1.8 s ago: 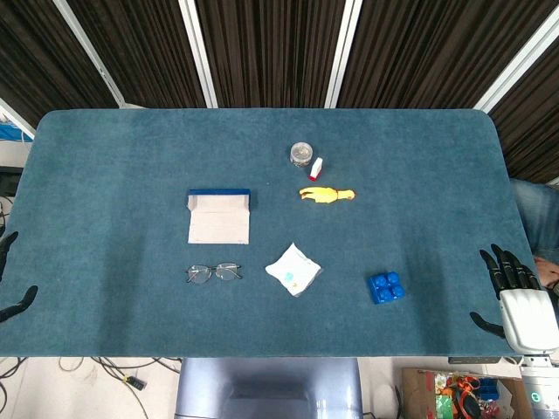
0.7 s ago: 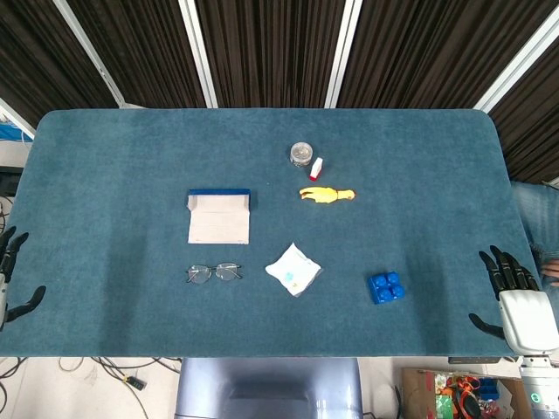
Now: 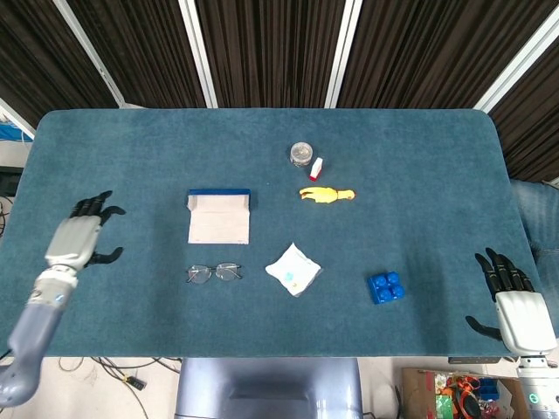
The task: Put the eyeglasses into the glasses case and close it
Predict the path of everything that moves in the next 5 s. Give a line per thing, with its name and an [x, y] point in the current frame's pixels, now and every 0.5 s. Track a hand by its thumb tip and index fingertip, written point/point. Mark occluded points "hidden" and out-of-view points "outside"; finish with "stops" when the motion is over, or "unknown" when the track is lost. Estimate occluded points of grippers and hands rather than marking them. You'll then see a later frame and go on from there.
wire-frame eyeglasses: [213, 273] [213, 273] [213, 273] [213, 273] [213, 273] [213, 273] [211, 272] [209, 272] [207, 268] [207, 253] [210, 231]
left robot hand: [121, 250]/[124, 212] [186, 259]/[190, 234] [199, 267]/[202, 247] [209, 273]/[212, 258] [210, 272]/[211, 262] [212, 270]/[211, 264] [211, 270]/[211, 264] [208, 269]/[209, 264] [206, 265]/[207, 260] [206, 250]/[207, 244] [208, 228]/[209, 222]

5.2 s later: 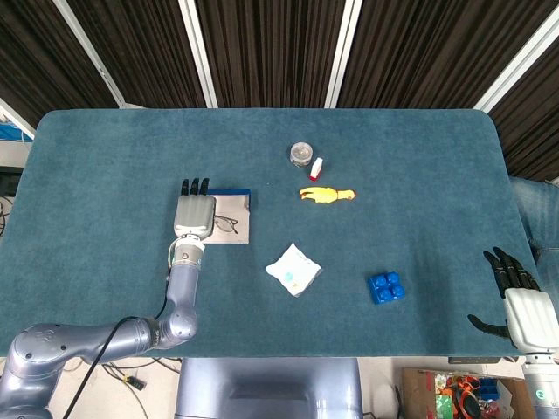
wire-frame eyeglasses: [212, 223] [212, 212] [210, 209] [214, 208] stops
left robot hand: [210, 219]/[211, 213] [210, 209]/[211, 203] [207, 206]/[208, 200] [212, 205]/[212, 199] [212, 207]/[212, 199] [216, 211]/[214, 193] [218, 211]/[218, 182] [202, 223]/[205, 192] [205, 233]/[210, 201] [207, 237]/[211, 205] [209, 237]/[213, 204]

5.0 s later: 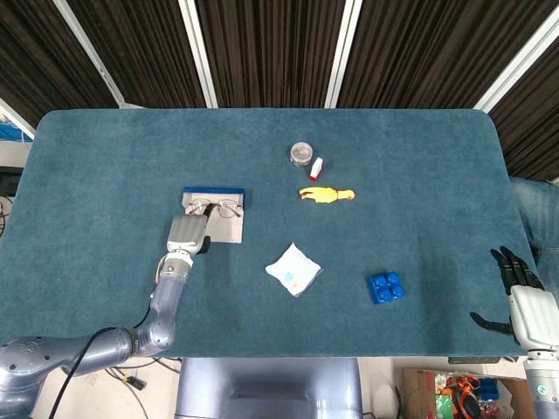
wire-frame eyeglasses: [215, 208] [215, 206] [215, 204] [213, 202] [215, 201] [217, 201] [219, 201] [220, 201] [220, 201] stops
left robot hand: [209, 237]/[213, 204] [210, 236]/[214, 203] [211, 234]/[215, 201] [209, 231]/[212, 198] [212, 228]/[216, 197] [214, 228]/[218, 196] [216, 231]/[220, 198] [212, 248]/[217, 209] [207, 254]/[217, 213] [209, 245]/[219, 210] [210, 239]/[220, 209]

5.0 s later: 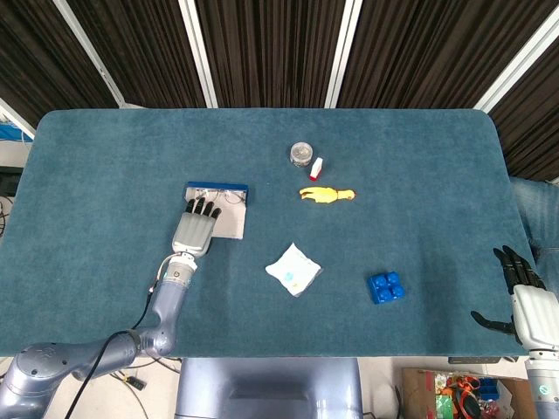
wire-frame eyeglasses: [221, 196] [222, 191] [223, 186] [223, 184] [223, 183] [222, 184] [219, 192] [209, 211] [200, 222] [200, 222] hidden
blue glasses case: [216, 209] [217, 203] [217, 196] [217, 191] [218, 189] [217, 189] [215, 195] [206, 211] [200, 219] stops
left robot hand: [210, 239]/[220, 209] [211, 232]/[220, 206] [207, 223]/[215, 199] [205, 216]/[213, 193] [205, 213]/[214, 190] [206, 211]/[214, 190] [201, 215]/[209, 195] [188, 227]/[196, 207] [184, 227]/[192, 208] [190, 219]/[198, 199] [193, 214]/[200, 192]

